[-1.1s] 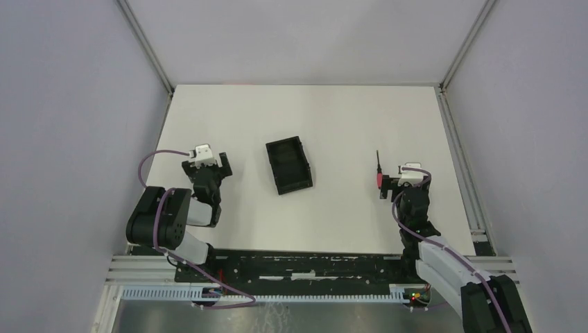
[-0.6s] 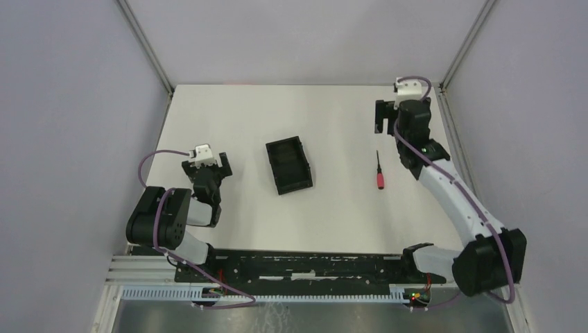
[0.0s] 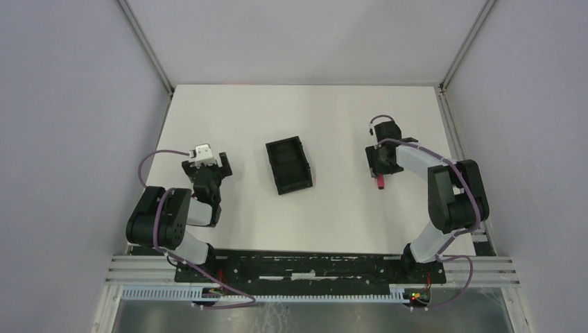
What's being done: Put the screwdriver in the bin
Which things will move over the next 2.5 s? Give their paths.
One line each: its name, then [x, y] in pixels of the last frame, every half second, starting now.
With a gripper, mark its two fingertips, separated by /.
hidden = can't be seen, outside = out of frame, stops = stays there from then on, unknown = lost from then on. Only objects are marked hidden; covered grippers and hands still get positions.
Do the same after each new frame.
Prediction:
red-handled screwdriver: [379, 171] [383, 139] [339, 133] [288, 149] [289, 164] [290, 168]
right gripper: [374, 176]/[384, 174] [378, 144]/[388, 142] [339, 141]/[347, 138] [290, 158]/[298, 154] [286, 166]/[299, 160] [295, 158]/[313, 151]

